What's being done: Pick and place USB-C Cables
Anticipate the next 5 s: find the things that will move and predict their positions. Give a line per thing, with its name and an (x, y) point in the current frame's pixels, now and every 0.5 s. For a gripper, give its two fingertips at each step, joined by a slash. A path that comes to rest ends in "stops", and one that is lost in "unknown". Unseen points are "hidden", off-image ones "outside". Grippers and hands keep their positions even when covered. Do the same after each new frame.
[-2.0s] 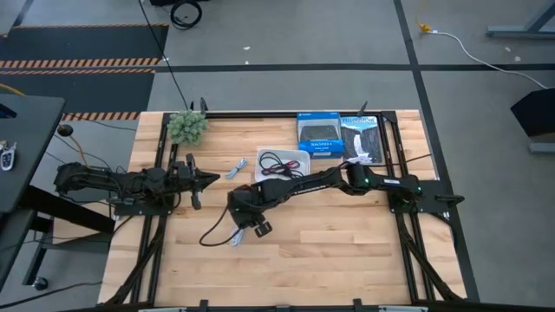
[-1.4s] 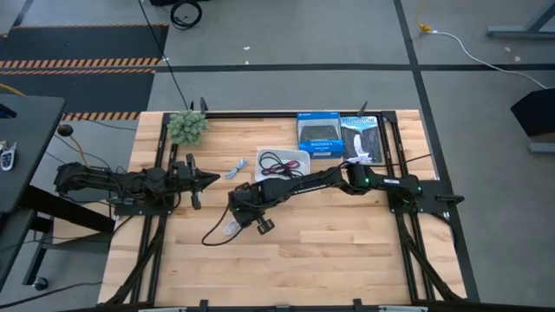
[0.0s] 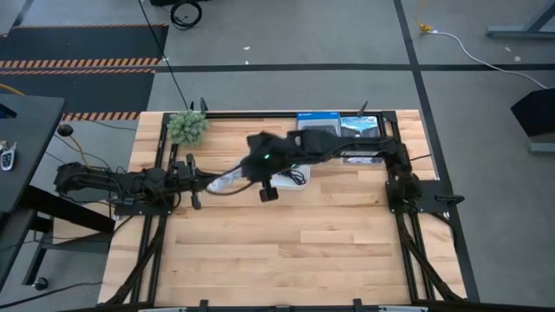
white coiled cable: (225, 179) (242, 133) (265, 110) (262, 112) (262, 128) (263, 144) (272, 160) (278, 165) stops
robot's right gripper: (242, 177)/(242, 177) (258, 137)/(258, 137) (282, 115)/(282, 115) (279, 118)/(279, 118) (270, 129)/(270, 129) (277, 143)/(277, 142) (284, 156)/(284, 156) (287, 161)/(287, 161) (290, 168)/(290, 168) (289, 171)/(289, 167) (290, 167)/(292, 160)

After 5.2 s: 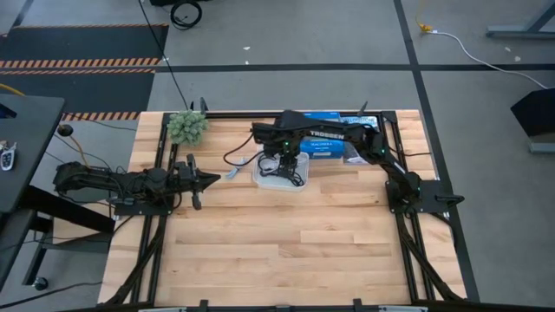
robot's right gripper: (290, 165)/(291, 158) (282, 166)/(283, 159) (262, 152)/(263, 144) (247, 144)/(248, 135) (230, 149)/(232, 141) (229, 157)/(231, 150) (229, 163)/(231, 157) (239, 168)/(239, 161) (237, 175)/(235, 167) (231, 178)/(230, 170) (231, 169)/(230, 161)

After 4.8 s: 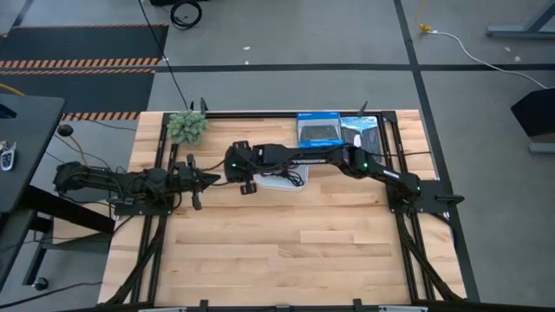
light blue bundled cable: hidden (236, 169) (236, 169) (236, 169) (236, 169) (236, 169) (236, 169) (236, 169) (236, 169) (237, 168) (251, 152)
robot's left gripper: (220, 176)/(220, 177) (220, 176)/(220, 177) (217, 165)/(217, 165) (215, 160)/(215, 160) (224, 160)/(224, 160) (238, 167)/(239, 168) (239, 172)/(240, 172) (226, 171)/(230, 175) (227, 173)/(231, 177) (229, 177)/(230, 178) (240, 162)/(241, 163)
robot's right gripper: (236, 174)/(235, 167) (233, 151)/(233, 142) (277, 113)/(279, 102) (284, 108)/(286, 96) (280, 114)/(282, 101) (281, 116)/(282, 103) (281, 121)/(283, 109) (277, 131)/(278, 119) (276, 130)/(277, 118) (276, 131)/(277, 119) (287, 128)/(289, 117)

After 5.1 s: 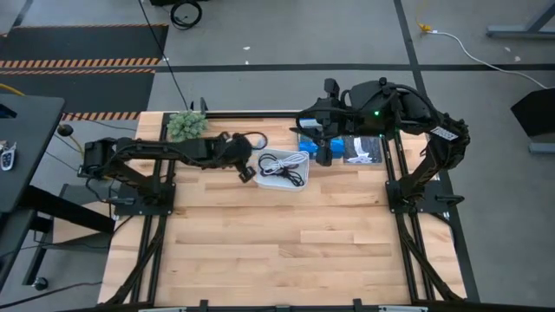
light blue bundled cable: (254, 148) (277, 172) (277, 180) stops
robot's left gripper: (246, 157)/(247, 159) (270, 169)/(271, 170) (269, 173)/(270, 180) (264, 169)/(268, 178) (251, 179)/(253, 183) (237, 174)/(237, 174) (221, 168)/(222, 168) (208, 160)/(209, 160) (201, 159)/(201, 159) (202, 164)/(202, 164) (206, 179)/(206, 179)
robot's right gripper: (290, 129)/(291, 118) (295, 141)/(296, 129) (302, 147)/(303, 135) (324, 146)/(325, 135) (347, 137)/(349, 126) (355, 135)/(356, 124) (359, 135)/(360, 124) (360, 146)/(360, 135) (352, 157)/(352, 145) (363, 154)/(362, 143) (369, 152)/(366, 140)

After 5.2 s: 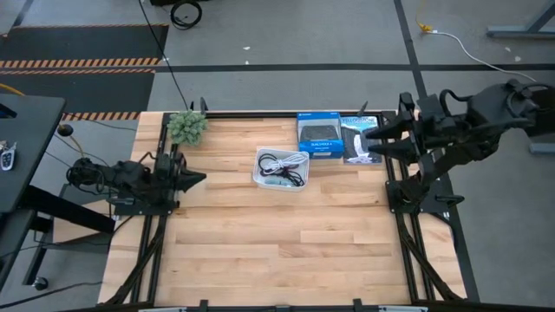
robot's left gripper: (206, 175)/(206, 175) (204, 160)/(204, 160) (210, 166)/(210, 166) (214, 188)/(213, 189) stops
robot's right gripper: (368, 150)/(366, 139) (365, 156)/(363, 145) (336, 169)/(337, 158) (306, 195)/(305, 188) (317, 194)/(317, 190) (334, 176)/(334, 176) (343, 172)/(343, 172) (355, 166)/(355, 166) (351, 177)/(351, 177) (349, 180)/(349, 180) (345, 177)/(345, 177)

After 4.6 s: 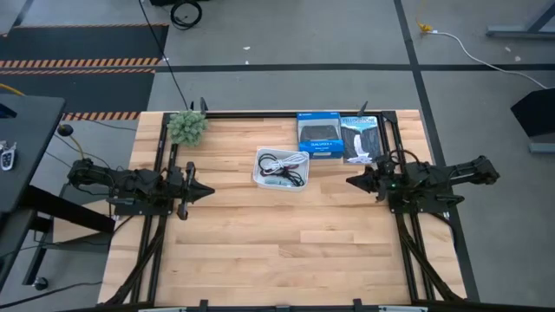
robot's right gripper: (347, 179)/(347, 179) (345, 177)/(345, 177) (345, 170)/(345, 170) (346, 159)/(347, 158) stops

